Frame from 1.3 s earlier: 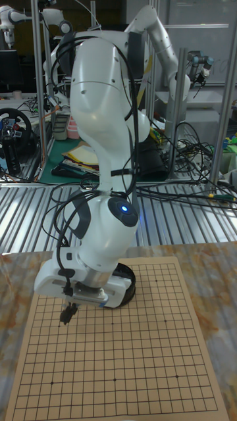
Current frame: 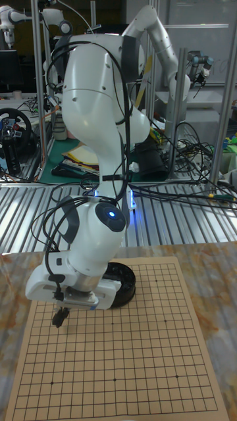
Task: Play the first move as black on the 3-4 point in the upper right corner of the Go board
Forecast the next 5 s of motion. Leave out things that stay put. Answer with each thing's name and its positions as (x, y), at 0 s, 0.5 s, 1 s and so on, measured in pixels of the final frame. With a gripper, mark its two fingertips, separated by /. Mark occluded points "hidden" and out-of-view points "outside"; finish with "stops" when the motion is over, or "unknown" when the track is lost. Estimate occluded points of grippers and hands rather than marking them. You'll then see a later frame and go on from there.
black Go stone: (56, 324) (54, 324) (51, 323) (49, 323) (48, 324) (47, 325) stops
robot gripper: (53, 324)/(58, 327) (51, 324)/(56, 327) (49, 323)/(53, 326) (47, 323)/(51, 326) (45, 324)/(50, 326) (45, 325)/(49, 327) stops

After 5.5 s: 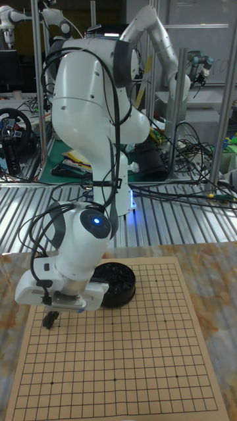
black Go stone: (46, 326) (46, 326) (47, 326) (48, 326) (50, 326) (51, 326) (53, 326) stops
robot gripper: (44, 326)/(49, 329) (44, 326)/(49, 329) (42, 326)/(49, 328) (38, 325)/(51, 328) (34, 325)/(53, 328) (30, 324)/(55, 328) (26, 324)/(57, 328) (23, 323)/(59, 328) (24, 327)/(62, 328) (25, 329)/(63, 329) (23, 331)/(62, 328)

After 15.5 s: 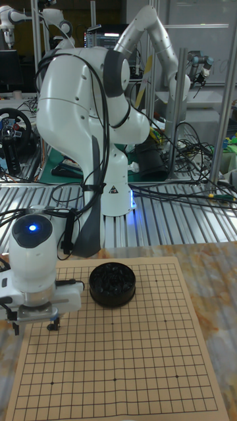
robot gripper: (17, 335)/(56, 330) (17, 335)/(56, 330) (17, 335)/(55, 330) (17, 335)/(55, 330) (17, 335)/(55, 330) (17, 334)/(55, 330) (17, 334)/(56, 329) (18, 332)/(56, 327) (22, 327)/(56, 323) (27, 322)/(56, 319) (31, 318)/(57, 315)

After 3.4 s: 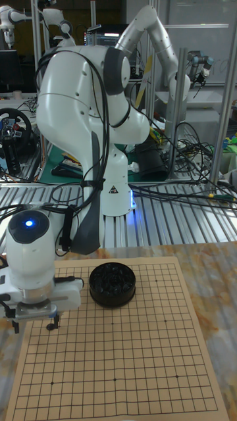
robot gripper: (17, 333)/(56, 328) (21, 328)/(56, 324) (26, 323)/(56, 320) (30, 319)/(56, 316) (35, 314)/(57, 311) (39, 309)/(57, 307) (44, 304)/(57, 303) (48, 299)/(57, 299) (53, 294)/(57, 294) (57, 289)/(62, 289) (63, 283)/(68, 283)

